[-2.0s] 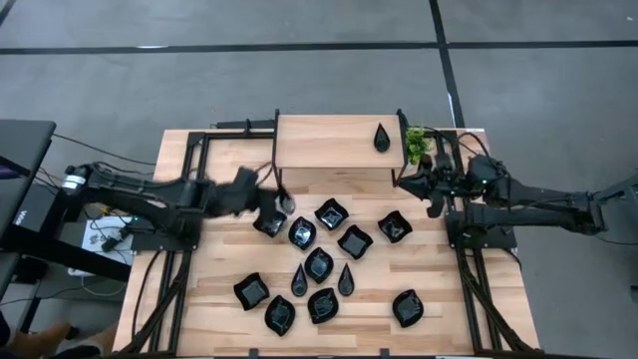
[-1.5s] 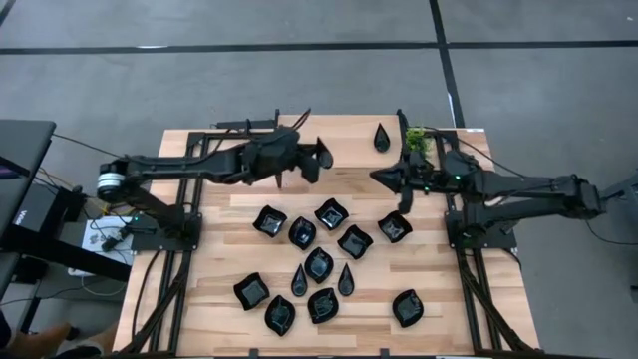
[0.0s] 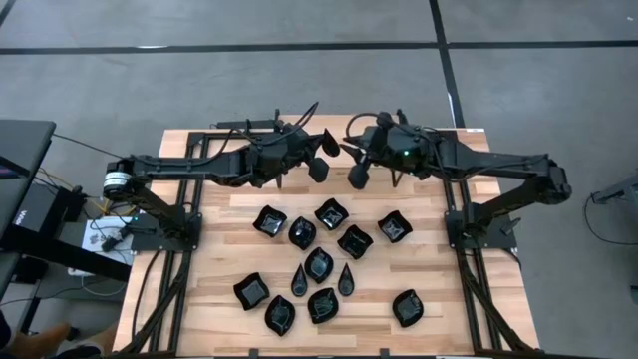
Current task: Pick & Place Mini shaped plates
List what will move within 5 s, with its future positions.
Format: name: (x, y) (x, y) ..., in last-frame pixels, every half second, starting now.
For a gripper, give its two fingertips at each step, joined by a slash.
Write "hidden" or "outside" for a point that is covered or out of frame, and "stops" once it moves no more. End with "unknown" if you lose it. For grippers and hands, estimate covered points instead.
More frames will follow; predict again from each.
black teardrop mini plate: (331, 145) (331, 144) (331, 142) (332, 142) (333, 141) (333, 141) (333, 142) (333, 142) (350, 132) (373, 125) (382, 129)
robot's left gripper: (325, 135)/(325, 135) (326, 134)/(326, 134) (326, 134)/(326, 134) (326, 133)/(326, 133) (326, 133)/(326, 133) (326, 133)/(326, 133) (327, 134)/(328, 135) (323, 129)/(329, 136) (297, 130)/(306, 140) (283, 144)/(291, 151) (275, 147)/(283, 154)
robot's right gripper: (342, 142)/(345, 137) (332, 139)/(335, 134) (334, 133)/(337, 128) (334, 133)/(336, 129) (334, 132)/(334, 131) (334, 132)/(334, 131) (334, 132)/(334, 131) (334, 132)/(334, 131) (353, 121)/(354, 121) (378, 116)/(379, 116) (385, 125)/(385, 125)

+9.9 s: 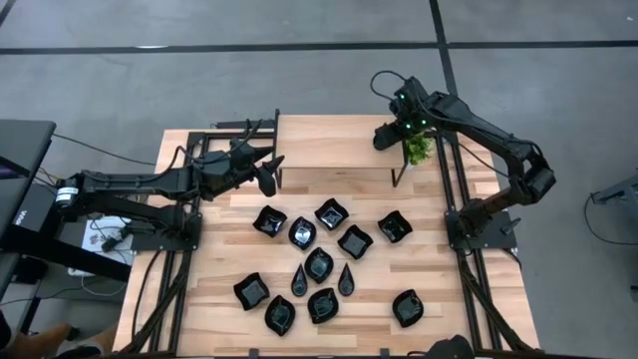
robot's left gripper: (276, 147)/(284, 156) (276, 147)/(284, 156) (276, 147)/(284, 156) (282, 163)/(288, 173) (282, 178)/(288, 189) (274, 195)/(277, 207) (252, 213)/(251, 226) (250, 225)/(248, 238) stops
robot's right gripper: (386, 135)/(386, 135) (388, 132)/(388, 132) (399, 173)/(399, 173) (395, 208)/(395, 208) (373, 267)/(373, 267) (347, 286)/(347, 286) (349, 278)/(350, 277) stops

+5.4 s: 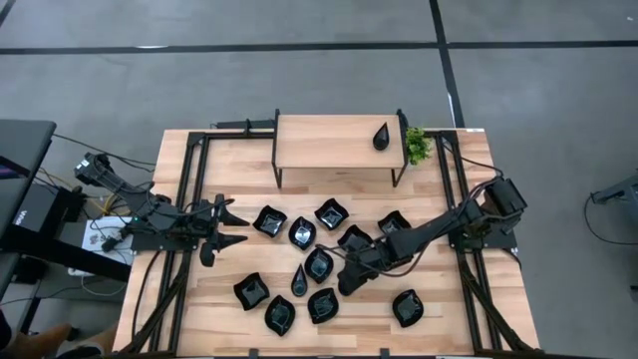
black teardrop mini plate: (346, 281) (346, 281) (346, 281) (346, 281) (346, 281) (346, 280) (348, 281) (349, 289) (350, 284) (355, 179) (373, 142)
robot's right gripper: (350, 281)/(353, 279) (346, 278)/(353, 274) (347, 278)/(353, 275) (347, 278)/(352, 276) (348, 278)/(352, 276) (349, 278)/(351, 277) (350, 277)/(350, 277) (351, 287)/(351, 286) (350, 272)/(350, 272) (360, 172)/(360, 172) (389, 132)/(389, 132)

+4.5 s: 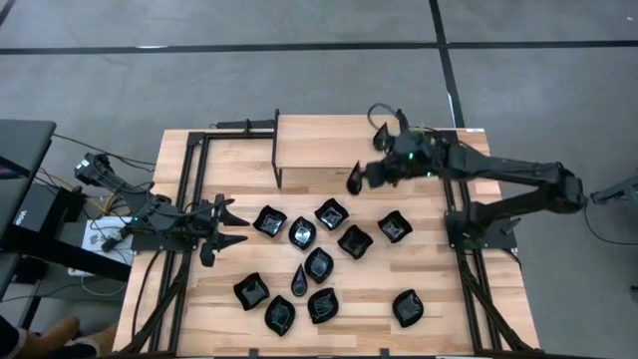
black teardrop mini plate: (355, 179) (373, 142) (380, 129) (381, 133) stops
robot's left gripper: (250, 225)/(248, 238) (250, 224)/(248, 237) (250, 221)/(249, 234) (250, 220)/(249, 233) (250, 220)/(249, 233) (250, 220)/(249, 233) (250, 220)/(248, 233) (250, 220)/(248, 233) (250, 220)/(248, 232) (250, 220)/(249, 232) (269, 243)/(266, 256)
robot's right gripper: (360, 172)/(360, 172) (389, 132)/(389, 132) (383, 130)/(383, 130) (387, 130)/(387, 130) (387, 130)/(387, 130) (386, 130)/(386, 130) (385, 130)/(385, 130) (382, 131)/(386, 131) (389, 136)/(392, 135) (383, 173)/(384, 170) (383, 193)/(383, 191)

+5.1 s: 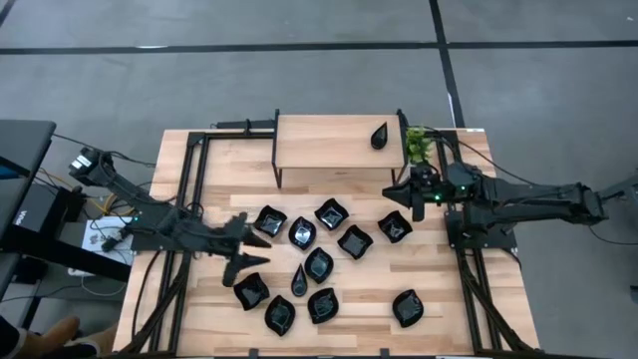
robot's left gripper: (273, 248)/(271, 262) (290, 263)/(293, 274) (292, 269)/(299, 275) (295, 264)/(302, 270) (290, 266)/(299, 271) (292, 270)/(301, 275) (292, 272)/(301, 278) (293, 273)/(302, 278) (293, 271)/(302, 277) (294, 272)/(300, 276) (296, 274)/(297, 274)
robot's right gripper: (384, 193)/(384, 191) (388, 199)/(388, 196) (392, 212)/(391, 209) stops

